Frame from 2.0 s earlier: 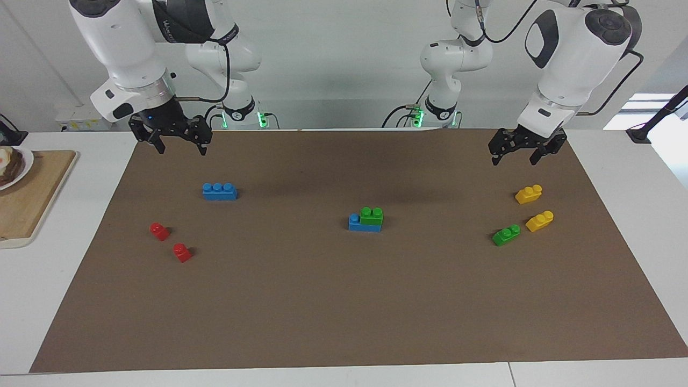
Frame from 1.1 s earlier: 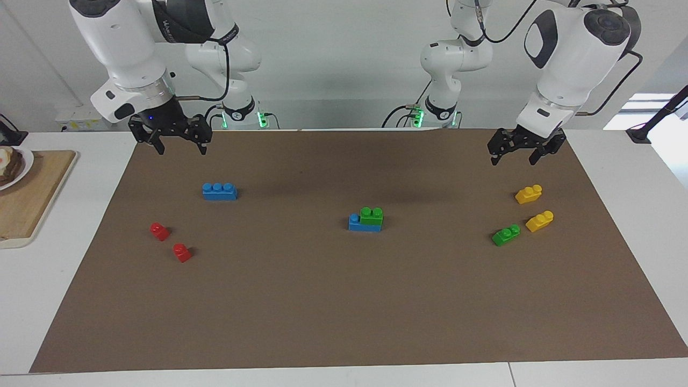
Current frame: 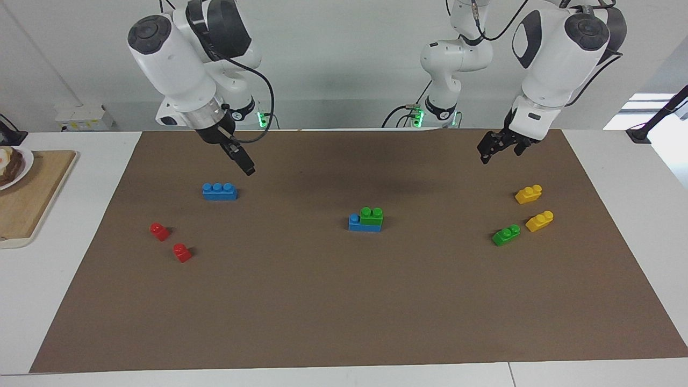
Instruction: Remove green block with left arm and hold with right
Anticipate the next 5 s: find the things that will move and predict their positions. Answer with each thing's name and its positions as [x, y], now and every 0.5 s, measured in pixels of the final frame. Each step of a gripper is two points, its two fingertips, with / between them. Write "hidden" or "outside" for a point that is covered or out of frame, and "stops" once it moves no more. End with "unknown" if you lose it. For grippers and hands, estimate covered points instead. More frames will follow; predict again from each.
robot's left gripper: [485, 161]/[516, 152] [470, 161]/[495, 147] [469, 168]/[487, 150] [451, 172]/[464, 150] [439, 185]/[447, 161] [429, 202]/[432, 177] [413, 222]/[412, 195] [395, 225]/[392, 199] [383, 224]/[380, 198] [380, 226]/[376, 201] [379, 228]/[375, 203]
robot's right gripper: [235, 153]/[253, 174] [289, 171]/[295, 198] [322, 181]/[324, 207] [336, 191]/[338, 217] [339, 196]/[342, 221] [346, 202]/[349, 226] [352, 206]/[354, 230] [352, 210]/[354, 234] stops

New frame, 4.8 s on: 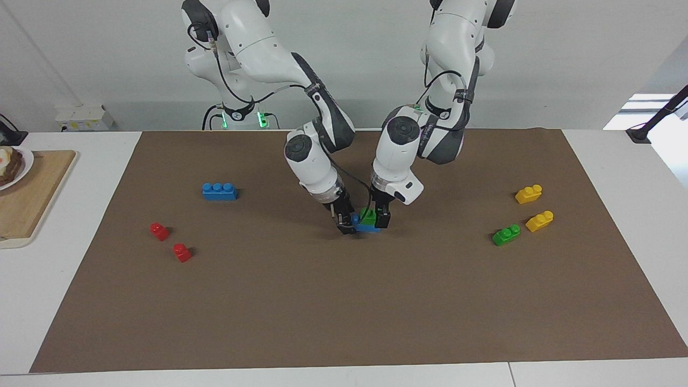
green block: [371, 216] [371, 216] [371, 214] [377, 210] [404, 199] [440, 188] [481, 180] [498, 187] [494, 200] [489, 200] [487, 200]
long blue block: [363, 224] [365, 223] [365, 222] [365, 222] [365, 222] [340, 228] [283, 233] [238, 232] [224, 229] stops
robot's left gripper: [379, 227]/[376, 202] [377, 225]/[374, 207] [375, 222]/[373, 210] [378, 219]/[377, 210] [404, 208]/[405, 198] [439, 199]/[442, 190] [481, 185]/[488, 179] [499, 188]/[508, 185] [488, 201]/[498, 199] [482, 201]/[493, 199] [477, 201]/[501, 196]
robot's right gripper: [352, 213]/[354, 233] [354, 221]/[354, 230] [353, 221]/[354, 230] [354, 222]/[355, 230] [354, 222]/[354, 230] [339, 228]/[340, 237] [269, 236]/[269, 246] [220, 234]/[220, 244] stops

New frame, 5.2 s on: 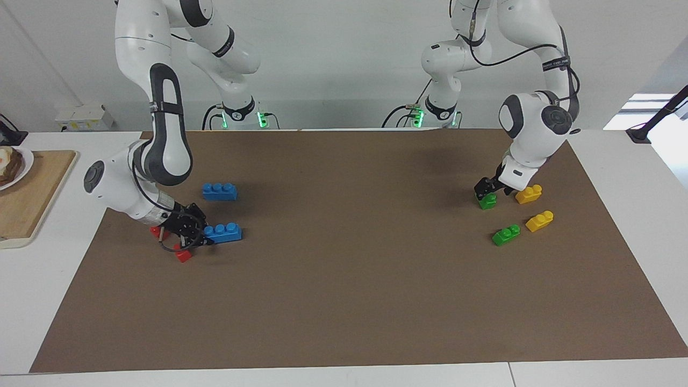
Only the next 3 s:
robot's left gripper: [481, 198]/[507, 192] [497, 177]/[527, 172] [497, 152]/[529, 148] [460, 145]/[495, 147] [499, 161]/[532, 157] [515, 166]/[548, 161] [515, 167]/[547, 162]
robot's right gripper: [213, 234]/[212, 243] [210, 226]/[208, 248] [196, 207]/[193, 234] [179, 189]/[186, 211] [180, 167]/[212, 174] [167, 170]/[204, 170] [164, 170]/[202, 170]

